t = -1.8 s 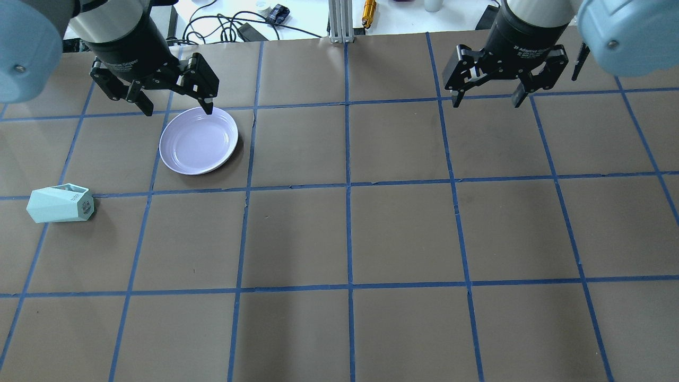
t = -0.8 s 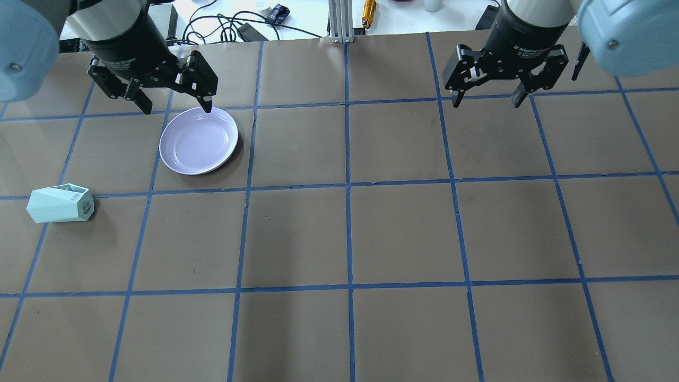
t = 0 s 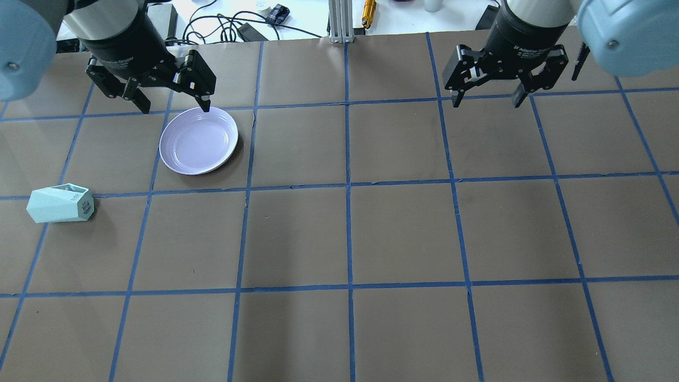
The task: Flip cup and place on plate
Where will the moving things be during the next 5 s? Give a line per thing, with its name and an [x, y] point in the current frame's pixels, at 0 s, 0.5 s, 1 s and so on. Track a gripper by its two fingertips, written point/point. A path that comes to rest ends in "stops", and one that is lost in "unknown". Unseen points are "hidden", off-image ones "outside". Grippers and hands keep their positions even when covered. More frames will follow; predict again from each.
robot's left gripper: [151, 110]/[206, 108] [91, 116]/[142, 114] [23, 135]/[69, 134] outside/[28, 150] outside/[11, 161] outside/[3, 170] outside/[6, 181] [17, 200]/[16, 188] [36, 207]/[29, 194] [45, 204]/[38, 195] [47, 200]/[46, 199]

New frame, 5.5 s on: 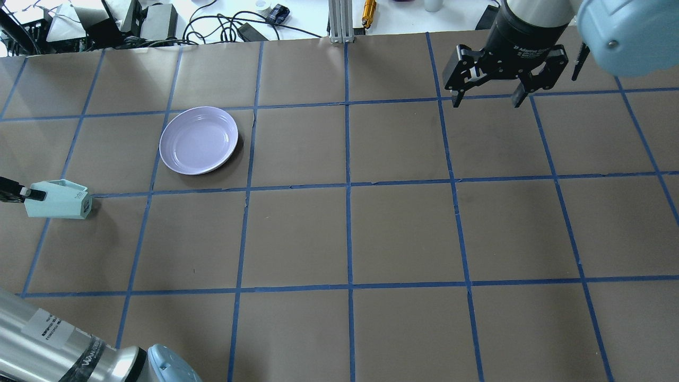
mint green faceted cup: [58, 199] [53, 182] [48, 164] [51, 149] [86, 144] [120, 139] [152, 135] [167, 132] [180, 131] [185, 134] [189, 136]
robot's left gripper: [45, 197]/[44, 196] [32, 186]/[31, 185] [26, 165]/[26, 164] [44, 139]/[44, 138] [96, 136]/[97, 136] [144, 132]/[146, 132] [166, 125]/[168, 125] [179, 127]/[180, 127] [195, 126]/[196, 126] [200, 127]/[202, 127] [203, 133]/[204, 133]

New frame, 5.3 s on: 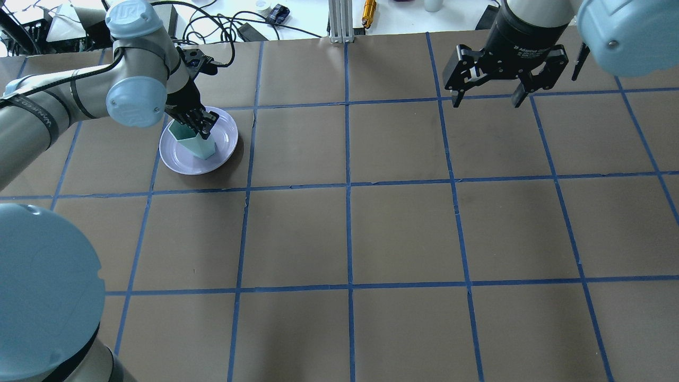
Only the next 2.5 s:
robot's left gripper: [203, 135]/[206, 136] [189, 124]/[213, 132] [175, 119]/[213, 127] [172, 131]/[221, 131] [160, 138]/[215, 130] [154, 133]/[213, 126]

